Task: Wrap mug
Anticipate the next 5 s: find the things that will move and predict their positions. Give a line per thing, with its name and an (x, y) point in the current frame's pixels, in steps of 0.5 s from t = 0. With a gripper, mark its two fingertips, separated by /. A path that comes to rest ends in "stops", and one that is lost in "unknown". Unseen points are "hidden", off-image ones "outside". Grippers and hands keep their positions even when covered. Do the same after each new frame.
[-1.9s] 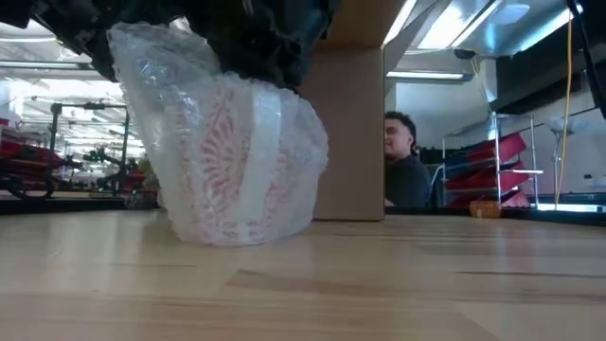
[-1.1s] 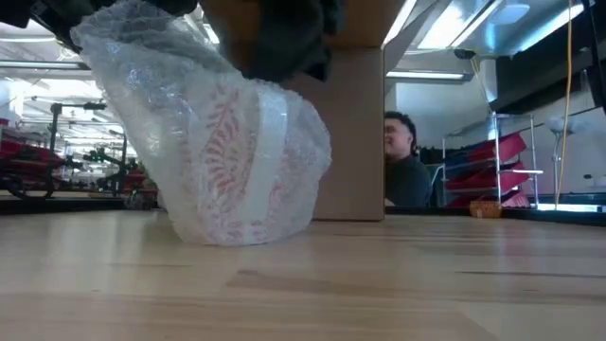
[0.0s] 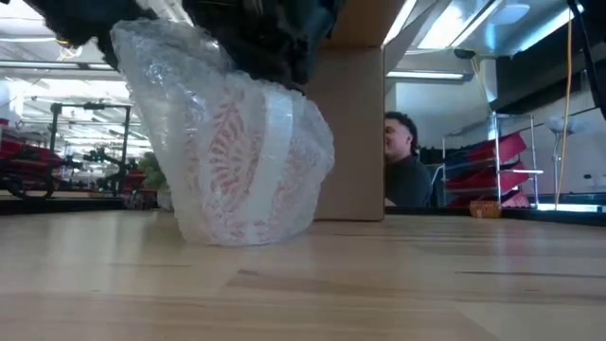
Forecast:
left gripper: (182, 87)/(169, 95) (168, 81)/(151, 89) (194, 88)/(169, 99) (194, 108)/(179, 116) stops
right gripper: (254, 109)/(289, 106) (250, 100)/(297, 94) (246, 90)/(302, 80) (251, 103)/(299, 97) (242, 87)/(305, 76) (258, 102)/(305, 92) (266, 103)/(311, 90) (266, 94)/(317, 81) (271, 99)/(316, 89) (256, 88)/(311, 79) (246, 78)/(314, 64)

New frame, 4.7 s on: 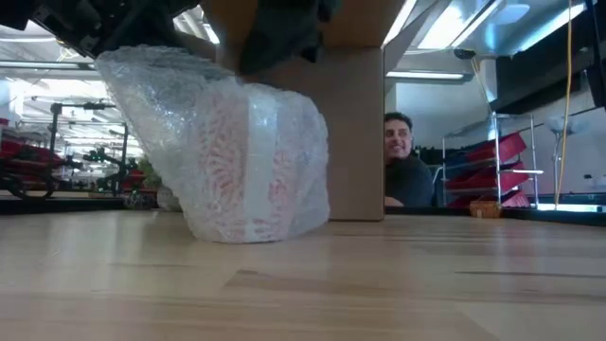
bubble-wrapped red patterned mug: (235, 154) (236, 154) (237, 154) (237, 154) (246, 157) (249, 157) (250, 157) (252, 157) (256, 158) (237, 155) (235, 155)
left gripper: (193, 108)/(180, 116) (194, 108)/(180, 116) (194, 108)/(181, 116) (193, 108)/(180, 116) (180, 108)/(165, 114) (172, 89)/(150, 99) (150, 134)/(145, 111) (145, 158)/(146, 119) (200, 105)/(167, 109) (223, 74)/(189, 82) (206, 70)/(175, 81)
right gripper: (243, 74)/(312, 62) (249, 81)/(315, 65) (254, 89)/(317, 69) (242, 97)/(301, 83) (254, 114)/(288, 109) (259, 114)/(292, 109) (261, 114)/(293, 109) (263, 114)/(295, 109) (264, 114)/(296, 109) (242, 105)/(283, 96) (230, 86)/(280, 71)

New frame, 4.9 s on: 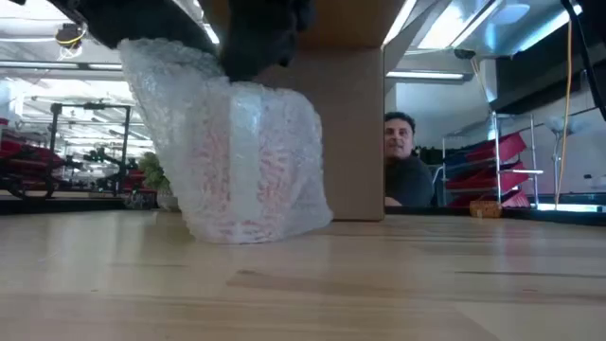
bubble-wrapped red patterned mug: (236, 155) (233, 152) (258, 162) (259, 160) (261, 159) (263, 157) (265, 157) (266, 157) (267, 157) (284, 163) (311, 165)
left gripper: (220, 66)/(189, 78) (151, 85)/(116, 92) (189, 132)/(145, 130) (189, 126)/(147, 129) (188, 121)/(149, 128) (187, 116)/(151, 127) (188, 113)/(152, 125) (189, 110)/(154, 124) (190, 108)/(155, 122) (200, 114)/(155, 122) (203, 117)/(152, 124)
right gripper: (233, 83)/(284, 64) (220, 97)/(263, 97) (252, 114)/(288, 109) (251, 111)/(288, 106) (249, 109)/(288, 103) (248, 106)/(288, 99) (248, 82)/(285, 69) (248, 59)/(282, 39) (257, 58)/(284, 33) (270, 147)/(289, 128) (298, 169)/(314, 151)

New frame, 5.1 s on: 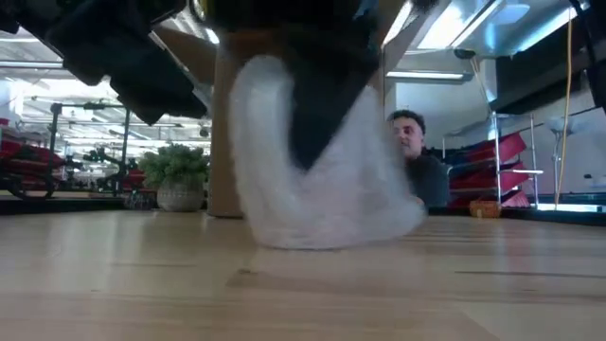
left gripper: (203, 117)/(151, 124) (169, 91)/(149, 86) (135, 65)/(147, 47) (137, 78)/(176, 49) (135, 90)/(182, 65) (132, 93)/(180, 69) (122, 84)/(167, 62) (102, 72)/(134, 51) (83, 82)/(107, 53) (105, 80)/(98, 87) (124, 69)/(90, 107)
right gripper: (305, 170)/(320, 152) outside outside outside outside outside outside outside outside (426, 56)/(462, 94) (449, 86)/(489, 128)

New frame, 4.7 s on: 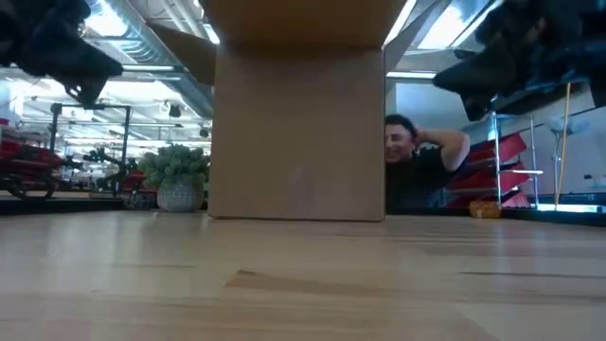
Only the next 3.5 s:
left gripper: (122, 70)/(89, 105) (125, 68)/(91, 108) (123, 75)/(92, 119) (129, 71)/(97, 117) (138, 64)/(103, 111) (144, 59)/(107, 107) stops
right gripper: (433, 81)/(472, 120) (460, 89)/(500, 134) (477, 84)/(494, 112) (480, 83)/(492, 108) stops

